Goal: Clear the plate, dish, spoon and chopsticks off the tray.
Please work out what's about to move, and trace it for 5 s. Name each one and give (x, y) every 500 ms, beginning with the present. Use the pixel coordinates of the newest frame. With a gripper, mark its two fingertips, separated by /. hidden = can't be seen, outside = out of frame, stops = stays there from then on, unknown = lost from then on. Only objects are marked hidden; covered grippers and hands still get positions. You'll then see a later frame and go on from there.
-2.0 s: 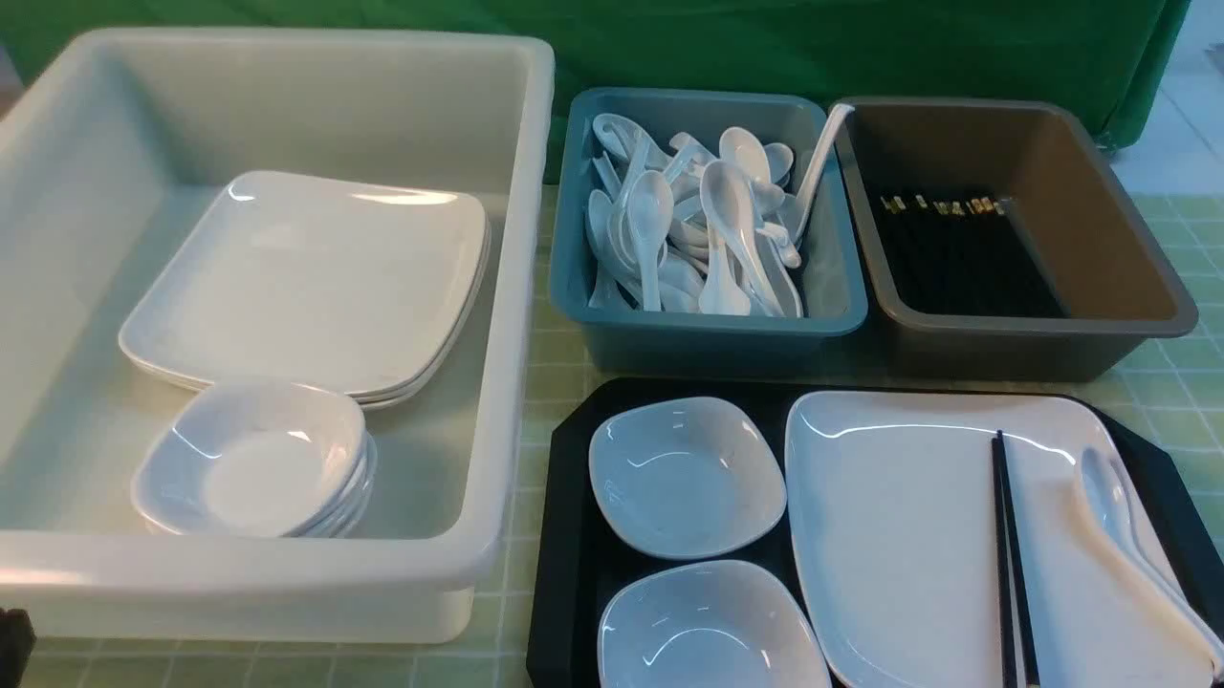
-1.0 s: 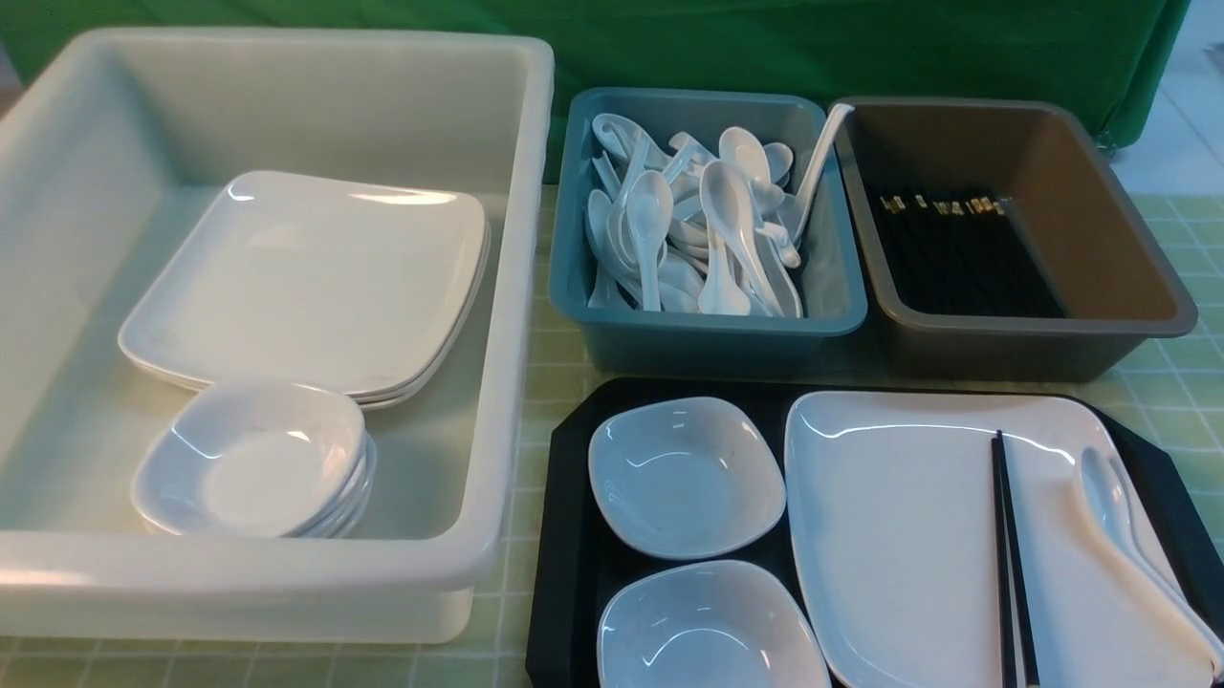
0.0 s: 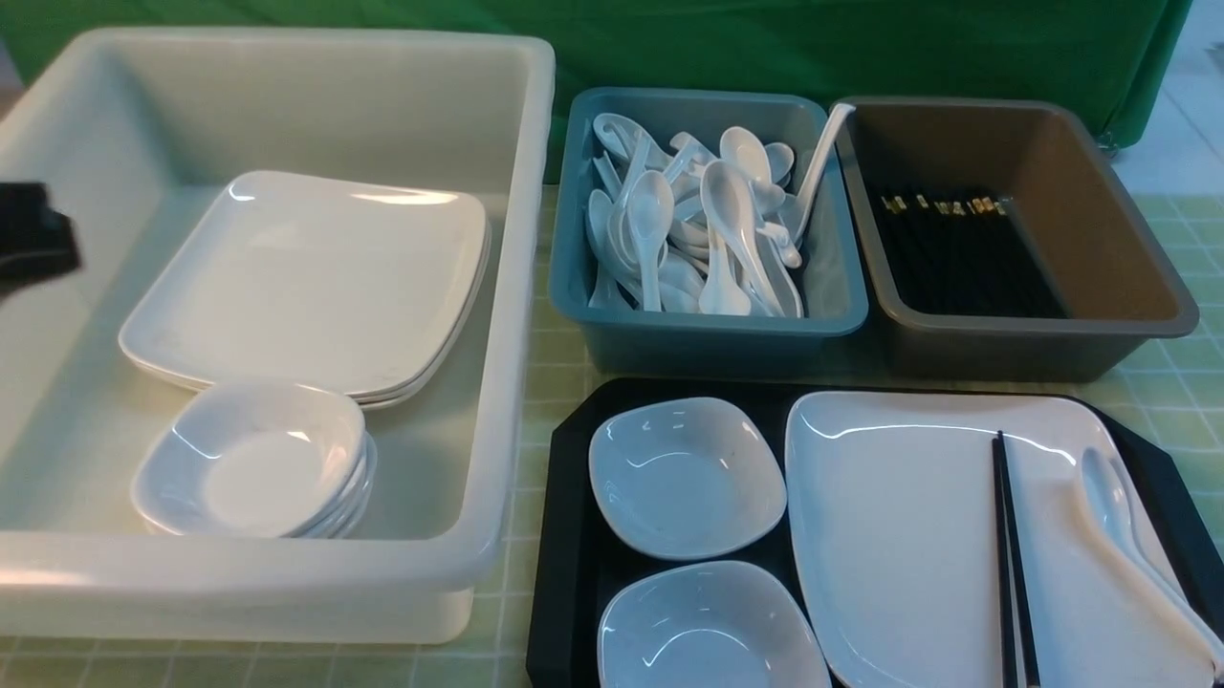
white soup spoon: (1140, 543) (1140, 543) (1140, 543) (1141, 543) (1144, 545) (1146, 512) (1033, 245) (813, 108) (697, 198) (692, 214) (692, 214)
robot's left gripper: (35, 227)/(38, 226) (521, 358)/(521, 358) (806, 554)/(806, 554) (852, 500)/(852, 500) (853, 498)/(853, 498) (857, 476)/(857, 476) (650, 232)/(650, 232) (559, 122)/(559, 122) (564, 189)/(565, 189) (716, 441)/(716, 441) (705, 473)/(705, 473)
robot's right gripper: outside (1171, 521)/(1171, 521) (1136, 541)/(1195, 529) (1109, 585)/(1169, 571) (1137, 573)/(1144, 572) (1133, 533)/(1136, 532) (1015, 276)/(1018, 275) (784, 86)/(786, 86) (764, 157)/(802, 155) (1012, 354)/(1059, 345) (960, 550)/(1043, 543)

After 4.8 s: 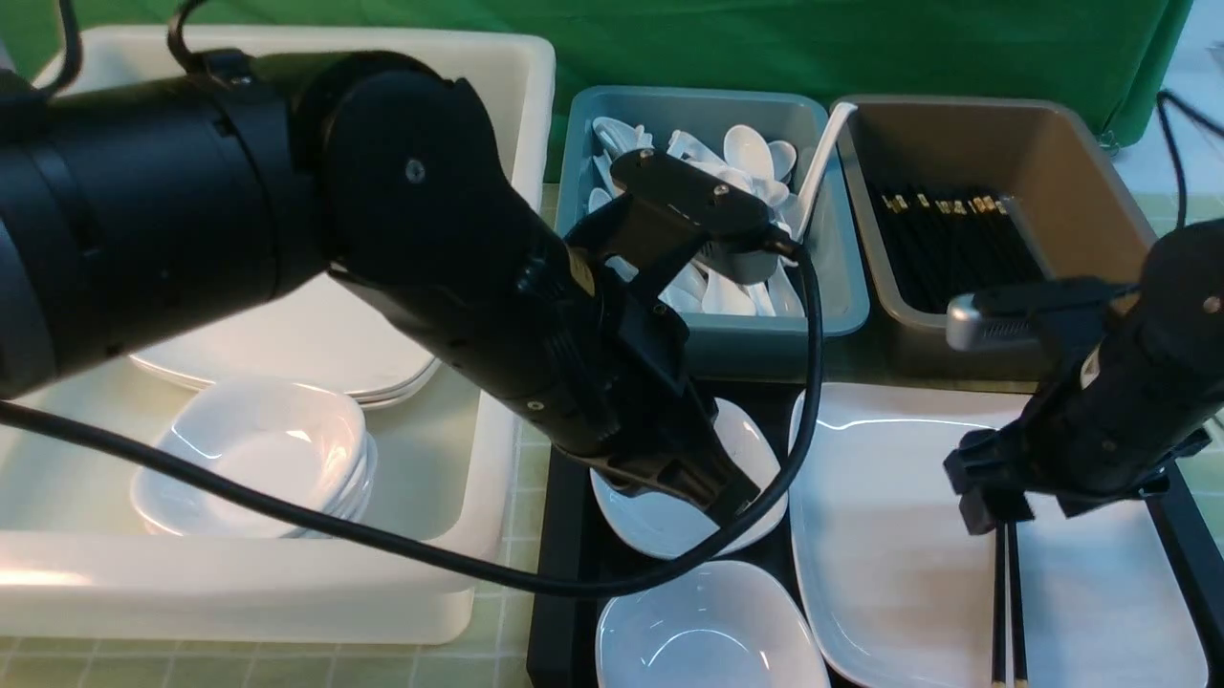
pair of black chopsticks: (1008, 564) (1019, 575) (1071, 445) (1032, 377) (993, 309) (962, 254) stops
small white dish: (712, 646) (712, 646) (712, 646) (712, 646) (712, 646) (712, 646) (712, 646) (708, 651) (698, 568) (569, 327) (263, 323)
robot's left gripper: (710, 476)/(710, 476) (704, 473)/(704, 473) (734, 398)/(734, 399) (793, 150)/(793, 150) (703, 436)/(703, 436) (660, 564)/(660, 564) (630, 566)/(677, 602) (621, 610)/(664, 642) (651, 600)/(656, 604) (459, 212)/(464, 212) (110, 370)/(114, 368)
robot's right gripper: (973, 515)/(1057, 505) (986, 549)/(1004, 548) (1022, 392)/(1037, 390) (1054, 53)/(1067, 52) (980, 196)/(1029, 193) (1043, 259)/(1044, 259) (1094, 457)/(1094, 457) (1101, 467)/(1101, 467) (1105, 435)/(1105, 435) (1051, 130)/(1052, 129) (565, 280)/(566, 279)

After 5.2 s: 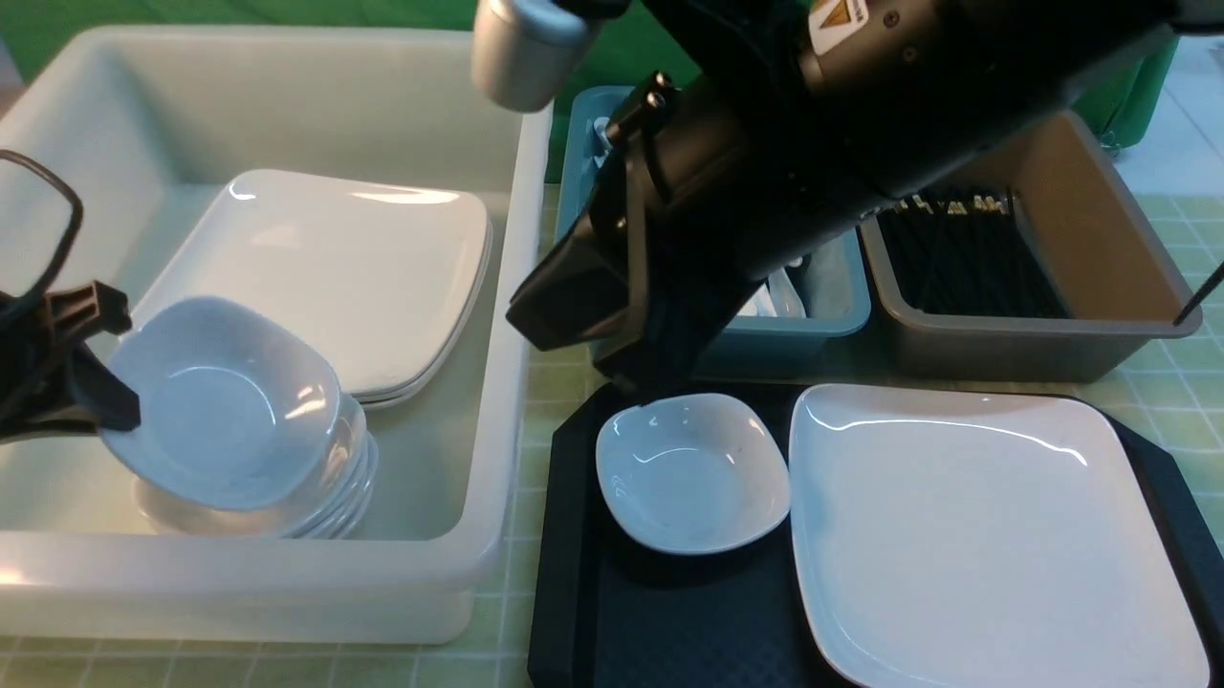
small white dish: (220, 401) (254, 451) stops
small white dish: (692, 474) (692, 474) (692, 474) (692, 474) (682, 459) (688, 421) (336, 282) (194, 303) (252, 449) stops
robot's left gripper: (122, 409)/(130, 405) outside/(76, 297) (583, 388)/(584, 389) (689, 488)/(725, 549) (687, 512)/(708, 550) (753, 489)/(756, 492) (504, 127)/(507, 129) (247, 350)/(251, 351) (267, 391)/(334, 397) (565, 327)/(571, 327) (798, 369)/(837, 371)
robot's right gripper: (526, 326)/(527, 325) (759, 266)/(760, 264) (1215, 323)/(1218, 321) (1192, 465)/(1194, 464) (1176, 456)/(1178, 455) (1147, 451)/(1149, 450) (996, 281)/(997, 280) (542, 232)/(544, 231) (486, 242)/(489, 240) (960, 141)/(962, 140) outside

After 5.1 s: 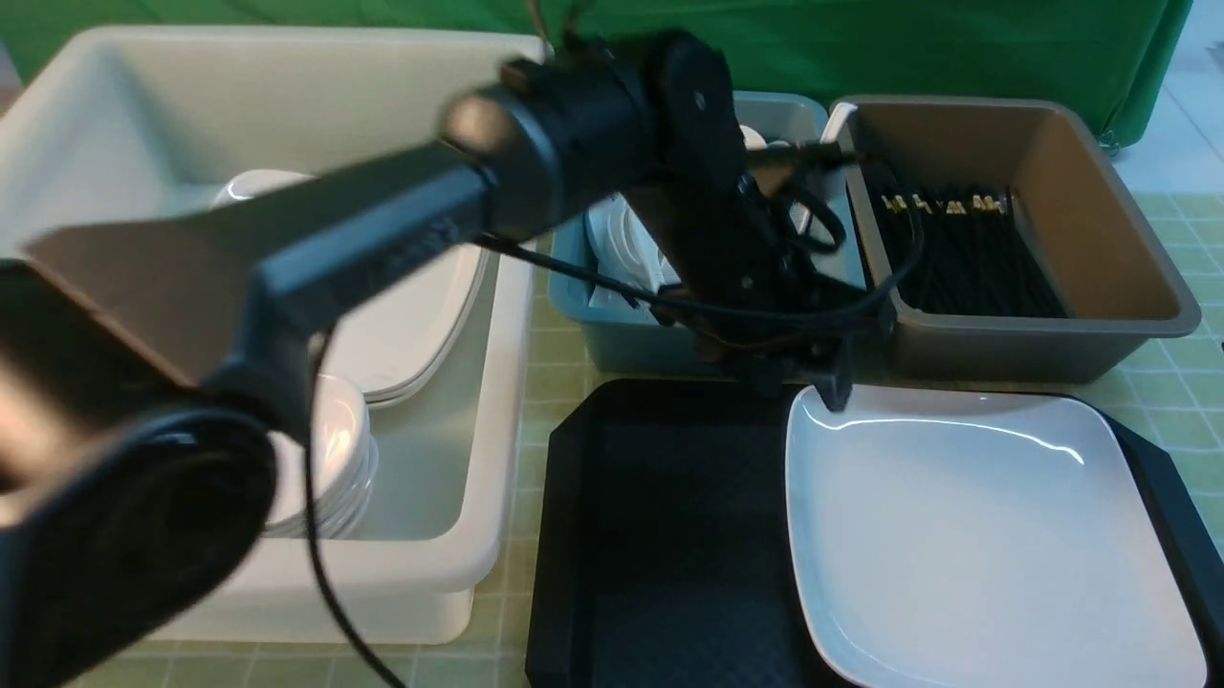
white square plate: (987, 543) (977, 545) (968, 547) (943, 534) (811, 289) (523, 129) (235, 131) (281, 227) (313, 251) (312, 262) (310, 273)
robot's left gripper: (794, 382)/(849, 387) (806, 433)/(881, 439) (848, 438)/(861, 438) (855, 367)/(858, 368) (795, 132)/(798, 132) outside (45, 148)/(47, 145) (133, 239)/(134, 237) (108, 288)/(147, 247) (76, 217)/(108, 199) outside
robot's right gripper: outside outside outside outside outside outside (687, 38)/(690, 36) (663, 70)/(667, 68) (656, 100)/(659, 97) (649, 30)/(652, 27) outside

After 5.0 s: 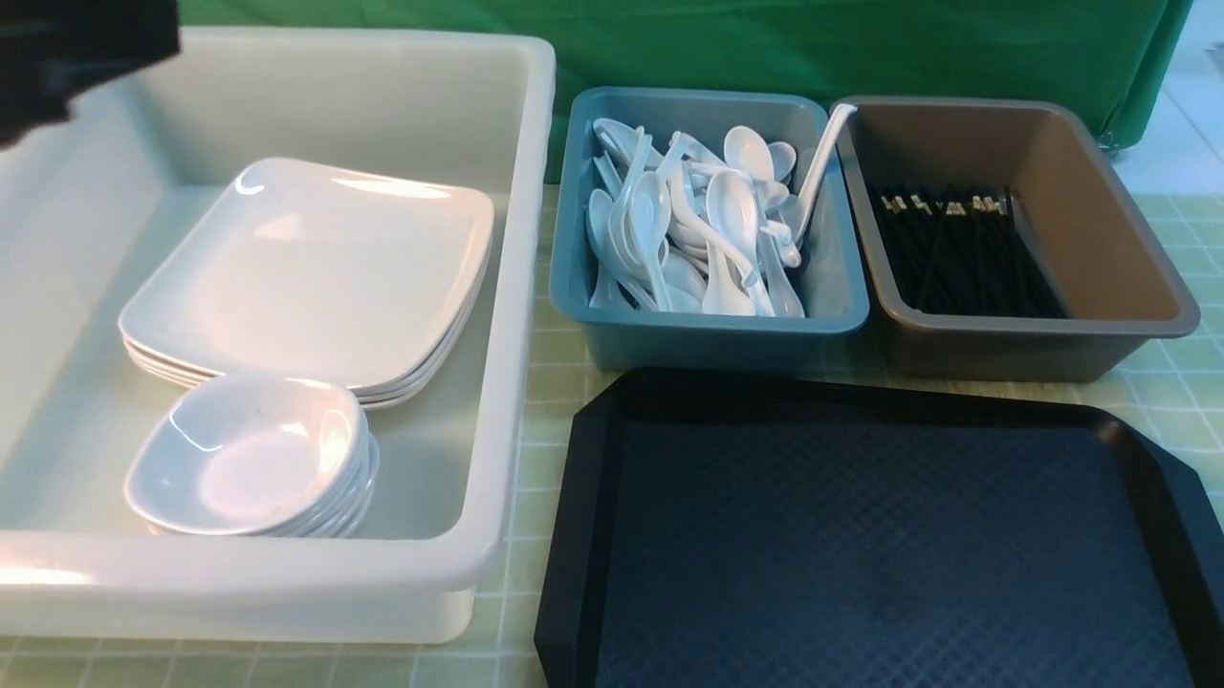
robot's left gripper: outside (6, 160)/(7, 160) (189, 436)/(189, 436) (174, 413)/(174, 413) (38, 323)/(39, 323) outside outside stops

